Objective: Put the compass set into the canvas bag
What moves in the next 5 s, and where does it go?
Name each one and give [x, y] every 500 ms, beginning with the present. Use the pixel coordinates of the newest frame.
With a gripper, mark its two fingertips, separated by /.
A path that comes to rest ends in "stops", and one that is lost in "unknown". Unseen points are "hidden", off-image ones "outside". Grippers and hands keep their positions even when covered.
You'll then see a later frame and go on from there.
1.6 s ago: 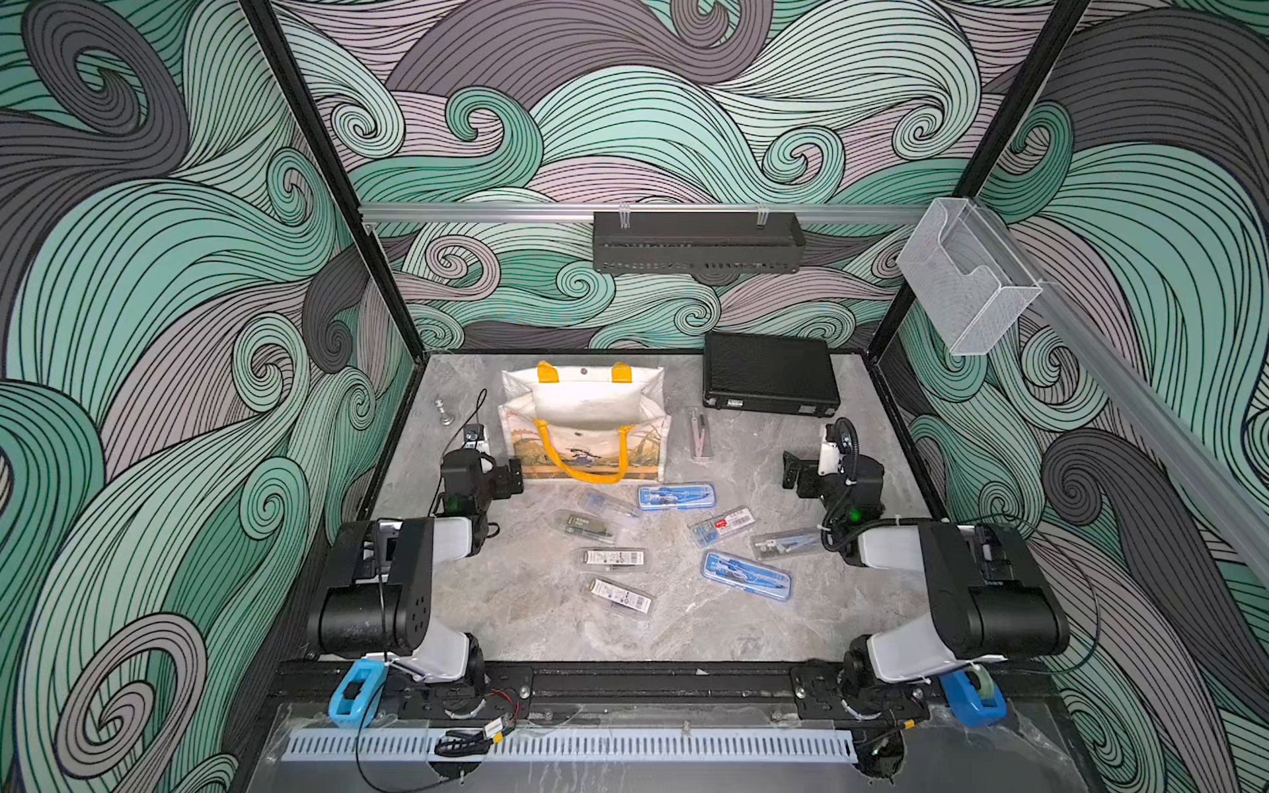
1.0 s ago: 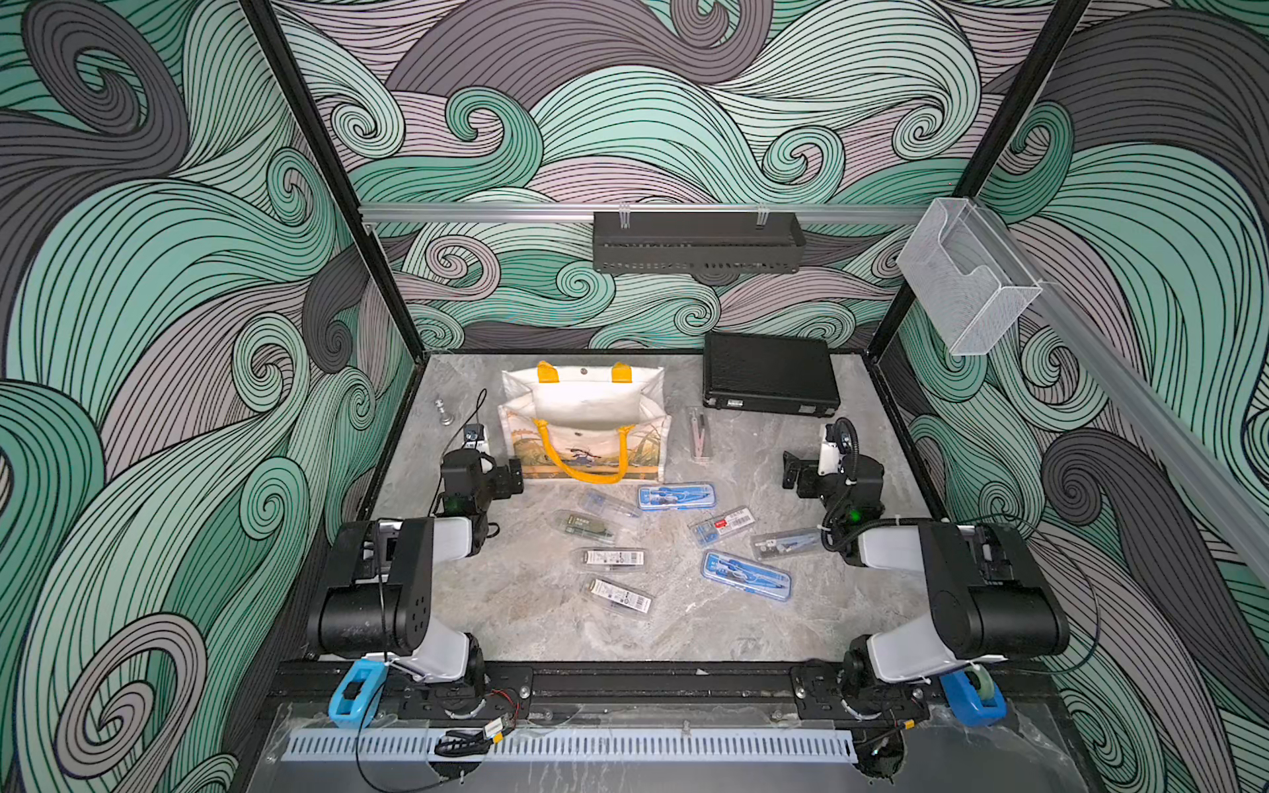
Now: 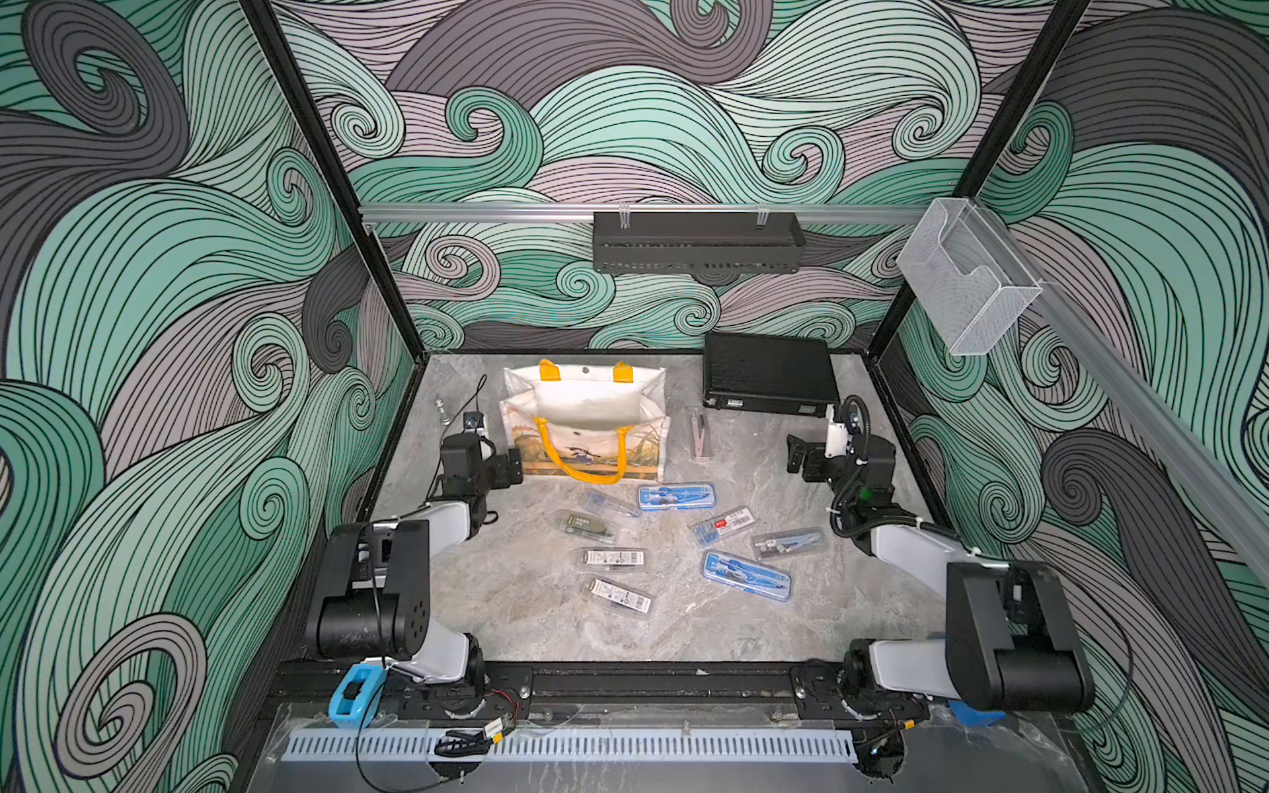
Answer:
robot's left gripper: [469, 456]/[515, 451] [479, 463]/[526, 456] [504, 497]/[551, 483] [554, 511]/[599, 505] [597, 495]/[643, 498] [598, 488]/[642, 489] [594, 487]/[638, 486] [593, 486]/[636, 486] [588, 488]/[631, 486] [594, 483]/[635, 485] [602, 486]/[641, 491]
robot's right gripper: [790, 437]/[837, 437] [771, 441]/[818, 442] [711, 466]/[747, 451] [697, 511]/[715, 478] [700, 519]/[705, 486] [698, 513]/[699, 479] [700, 517]/[698, 483] [699, 514]/[697, 484] [697, 507]/[696, 484] [697, 507]/[697, 485] [689, 492]/[691, 467]

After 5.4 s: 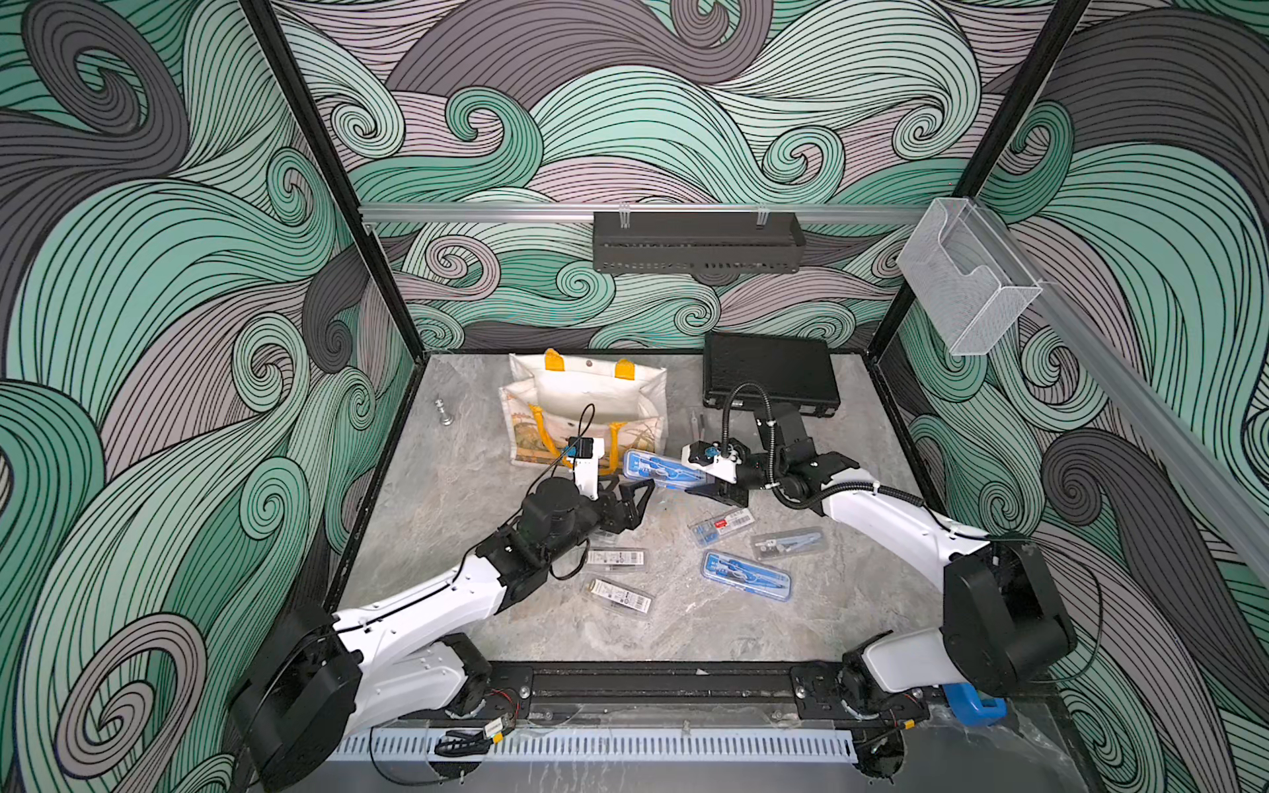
blue compass set case: [664, 470] [662, 466] [664, 464] [666, 464] [659, 458] [642, 408] hidden hidden hidden hidden [607, 424]
robot's left gripper: [619, 477]/[652, 483] [625, 467]/[648, 468] [634, 462]/[647, 462] [640, 460]/[647, 459] [633, 457]/[640, 457] [611, 403]/[619, 404] [554, 380]/[564, 379] [562, 402]/[571, 401] [564, 406]/[573, 405] [568, 394]/[580, 393] [567, 389]/[581, 387]
robot's right gripper: [687, 489]/[689, 463] [686, 485]/[689, 457] [686, 484]/[690, 456] [687, 483]/[690, 455] [686, 491]/[698, 437] [717, 424]/[760, 396] [722, 436]/[766, 419] [720, 455]/[762, 435] [715, 457]/[757, 441] stops

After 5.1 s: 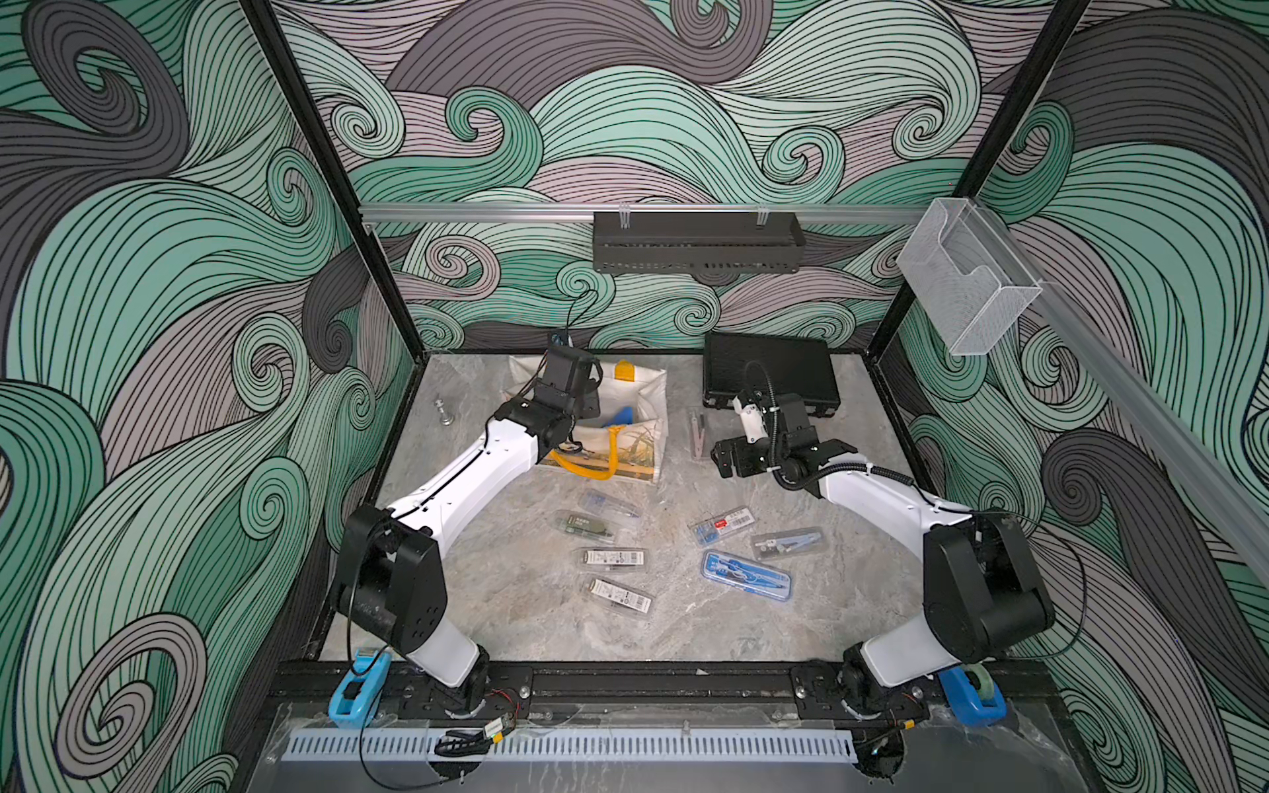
clear pink compass set case: [700, 436] [700, 436] [700, 436] [700, 436] [700, 436] [701, 434] [704, 417] [684, 411] [647, 442] [640, 430] [635, 424]
robot's left gripper: [567, 390]/[583, 388] [567, 395]/[615, 392] [572, 448]/[615, 441] [570, 452]/[611, 442] [568, 452]/[609, 443] [567, 451]/[608, 442] [571, 445]/[611, 436] [596, 413]/[633, 406] [621, 406]/[645, 401] stops
robot's right gripper: [713, 454]/[755, 444] [711, 448]/[749, 444] [697, 444]/[732, 441] [693, 444]/[724, 440] [690, 447]/[716, 444] [695, 448]/[714, 445] [702, 436]/[721, 431] [686, 440]/[703, 426] [653, 465]/[667, 446] [647, 454]/[660, 435] [641, 454]/[662, 427]

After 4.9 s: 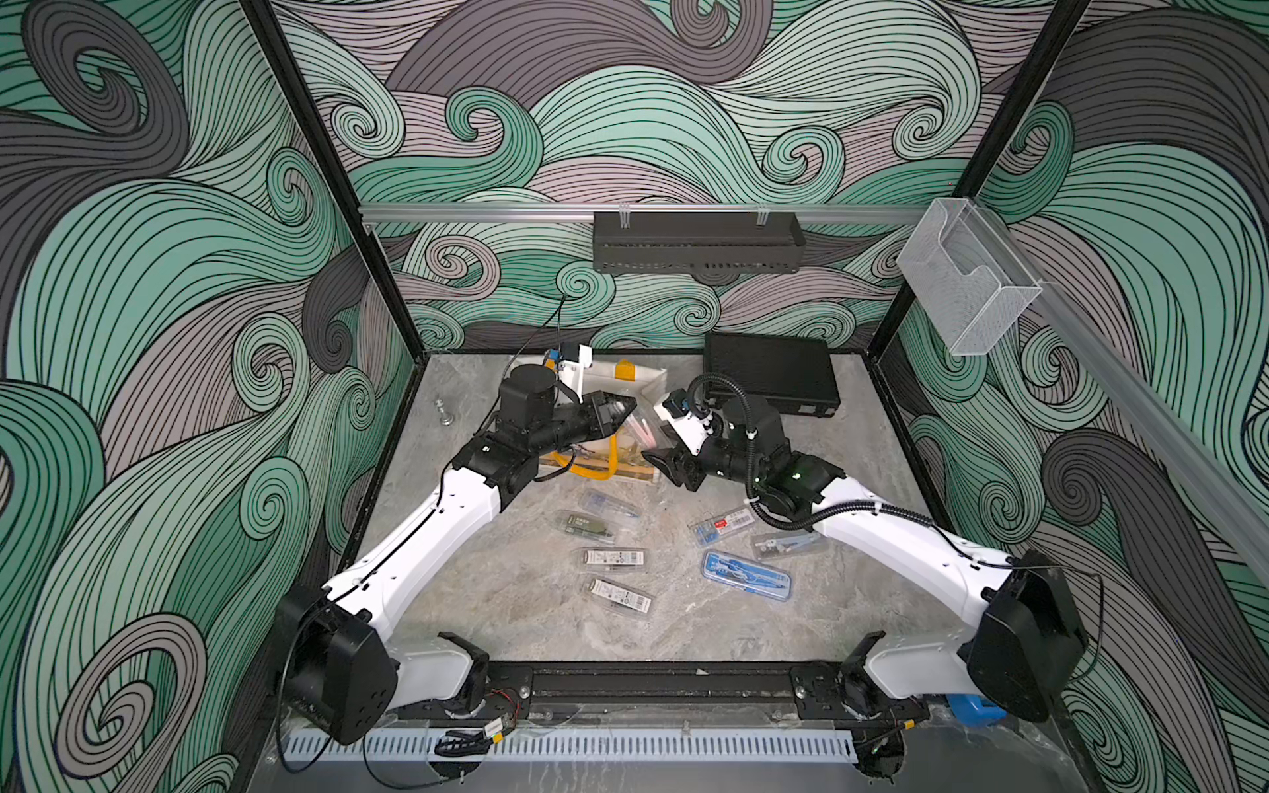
clear pink compass set case: [638, 428] [615, 398] [587, 377] hidden hidden hidden hidden hidden hidden hidden hidden
white-labelled compass set case: [621, 595] [621, 595] [621, 595] [621, 595] [621, 595] [621, 595] [621, 595] [619, 593] [614, 585] [614, 515] [623, 465]
robot's left gripper: [629, 405]/[635, 403] [605, 380]/[612, 378] [571, 357]/[579, 356] [569, 385]/[578, 385] [568, 395]/[585, 395] [556, 381]/[603, 378] [527, 421]/[576, 410] [508, 467]/[556, 451] [506, 470]/[553, 453] [550, 455]/[589, 447] [592, 439]/[614, 434]
robot's right gripper: [643, 453]/[660, 431] [654, 450]/[689, 412] [670, 459]/[707, 426] [651, 526]/[669, 484] [644, 557]/[654, 510] [642, 601]/[641, 552] [635, 621]/[634, 577] [628, 618]/[631, 581] [624, 605]/[627, 580] [620, 521]/[627, 495] [630, 479]/[639, 455]

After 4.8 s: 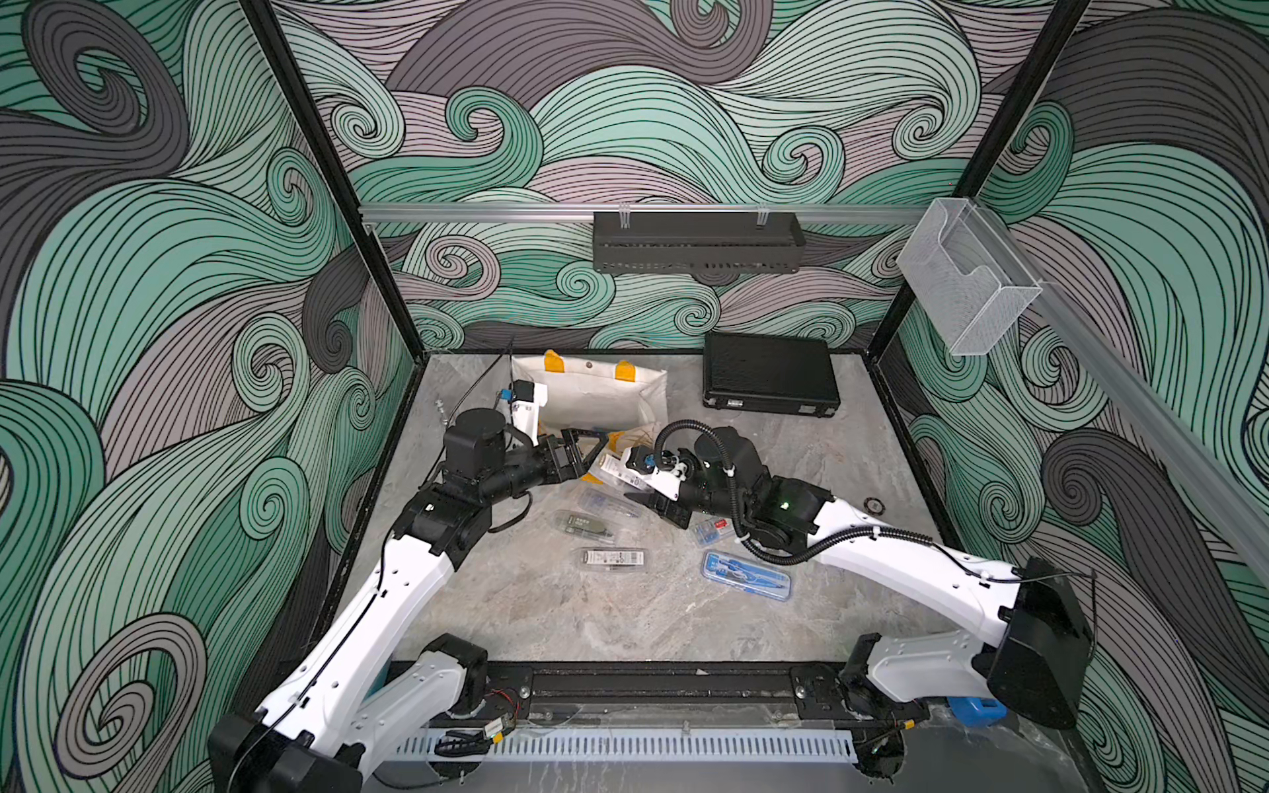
white-labelled compass set case: [621, 476] [627, 449] [623, 435] [617, 424] [587, 379] hidden hidden hidden hidden hidden hidden
robot's left gripper: [578, 443]/[607, 438] [606, 429]/[617, 426] [612, 428]/[617, 426] [596, 410]/[603, 409] [570, 379]/[578, 378] [577, 403]/[585, 402] [562, 407]/[592, 403] [553, 391]/[600, 383] [518, 462]/[563, 445] [513, 502]/[557, 481] [513, 504]/[557, 481]
robot's right gripper: [628, 493]/[636, 467] [628, 465]/[638, 442] [627, 460]/[638, 436] [640, 445]/[677, 404] [665, 465]/[703, 430] [662, 499]/[693, 461] [658, 543]/[677, 495] [646, 561]/[654, 512] [640, 568]/[643, 524] [634, 582]/[635, 542] [630, 578]/[630, 553]

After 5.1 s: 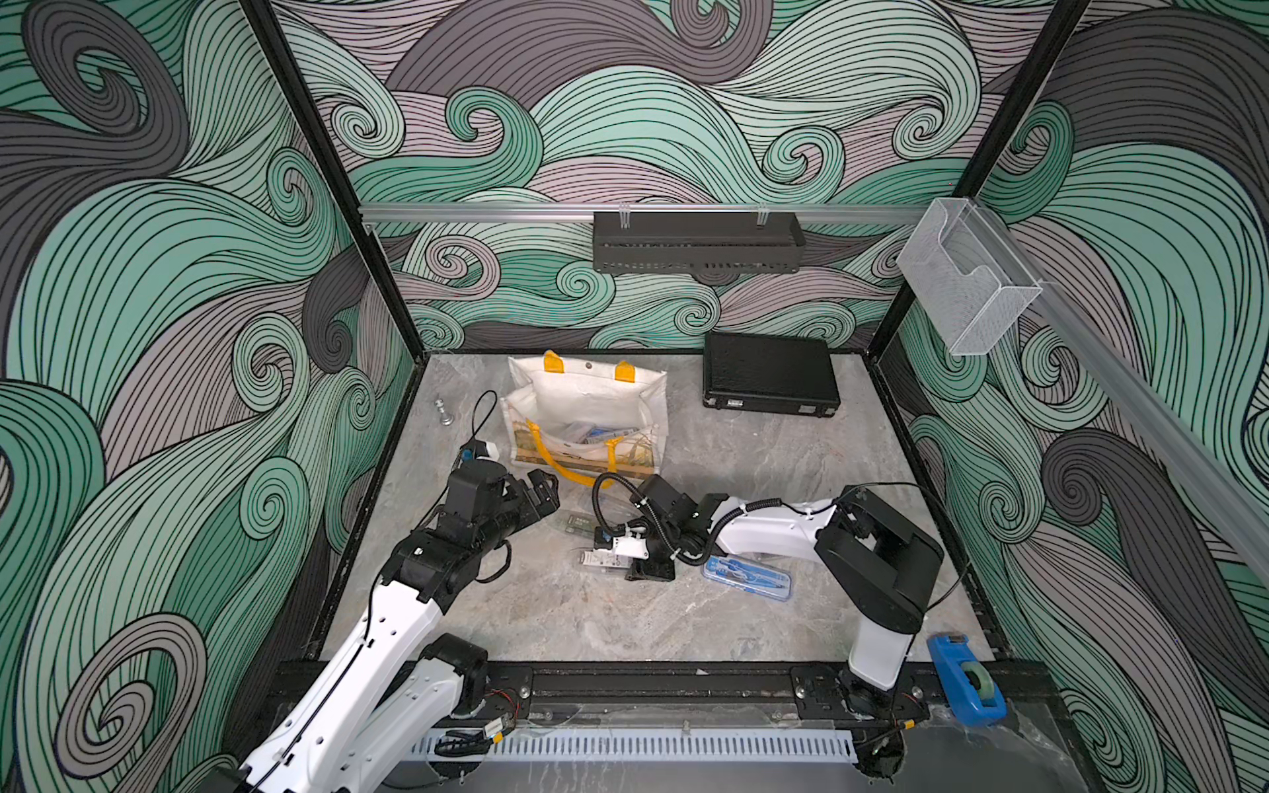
white-labelled compass set case: [611, 559] [603, 533] [612, 500] [617, 474] [608, 462] [591, 423] hidden hidden hidden hidden hidden
robot's left gripper: [512, 503]/[556, 480] [523, 493]/[565, 473] [560, 476]/[593, 463] [586, 459]/[599, 454] [591, 452]/[597, 450] [575, 398]/[583, 396] [564, 381]/[573, 380] [566, 404]/[576, 403] [564, 398]/[592, 394] [555, 380]/[603, 373] [524, 389]/[575, 381]
robot's right gripper: [628, 577]/[628, 553] [620, 552]/[621, 527] [620, 507]/[625, 482] [616, 492]/[622, 467] [612, 493]/[622, 460] [634, 480]/[658, 428] [646, 492]/[672, 446] [638, 491]/[664, 447] [637, 492]/[663, 448] stops

